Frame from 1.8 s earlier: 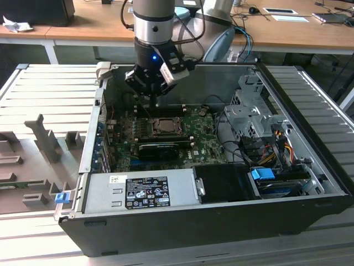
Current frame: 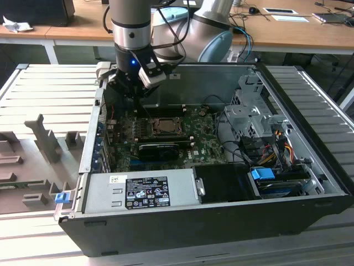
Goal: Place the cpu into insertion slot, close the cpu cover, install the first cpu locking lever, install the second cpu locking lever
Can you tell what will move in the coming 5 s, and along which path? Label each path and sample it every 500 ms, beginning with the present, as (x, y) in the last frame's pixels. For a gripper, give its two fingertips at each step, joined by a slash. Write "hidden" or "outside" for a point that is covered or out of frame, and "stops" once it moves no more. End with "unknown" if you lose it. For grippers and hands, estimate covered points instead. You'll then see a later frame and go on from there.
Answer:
first metal CPU locking lever: (144, 109) (144, 109) (145, 109) (147, 110) (147, 110) (149, 110) (153, 111) (157, 112) (160, 113) (163, 114) (163, 114)
gripper: (137, 113)/(136, 113) (136, 112)/(136, 112) (136, 111)/(136, 111) (140, 111)/(140, 111) (141, 111)/(141, 111) (142, 111)/(142, 111) (145, 111)/(145, 111) (149, 111)/(149, 111) (154, 111)/(153, 111) (159, 111)/(159, 111) (161, 111)/(160, 111)

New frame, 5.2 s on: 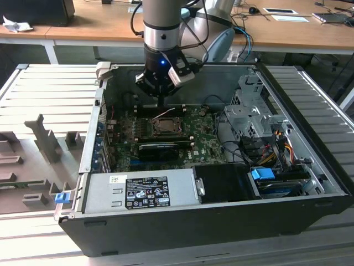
gripper: (162, 111)/(162, 111) (165, 111)/(165, 111) (165, 111)/(165, 111) (166, 111)/(166, 111) (167, 112)/(166, 112) (168, 111)/(168, 111) (168, 112)/(167, 112) (168, 114)/(168, 114) (170, 115)/(169, 115) (171, 116)/(171, 116) (172, 118)/(172, 118)

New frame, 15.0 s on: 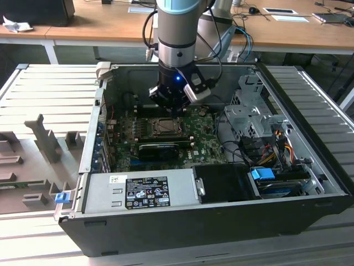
gripper: (175, 122)/(175, 122) (176, 124)/(175, 124) (176, 125)/(176, 125) (176, 126)/(176, 126) (176, 126)/(176, 126) (177, 126)/(177, 126) (177, 126)/(177, 126) (178, 130)/(178, 130) (176, 132)/(176, 132) (174, 133)/(174, 133) (168, 135)/(167, 135)

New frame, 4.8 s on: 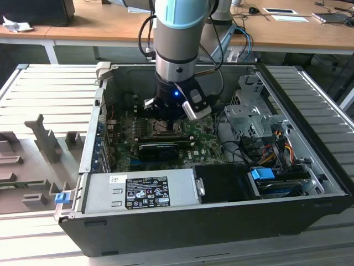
gripper: (170, 134)/(170, 134) (164, 136)/(164, 136) (162, 138)/(162, 138) (160, 140)/(159, 140) (157, 141)/(157, 141) (155, 141)/(155, 141) (155, 141)/(154, 141) (155, 142)/(154, 142) (154, 142)/(154, 142) (152, 142)/(152, 142) (152, 139)/(152, 139)

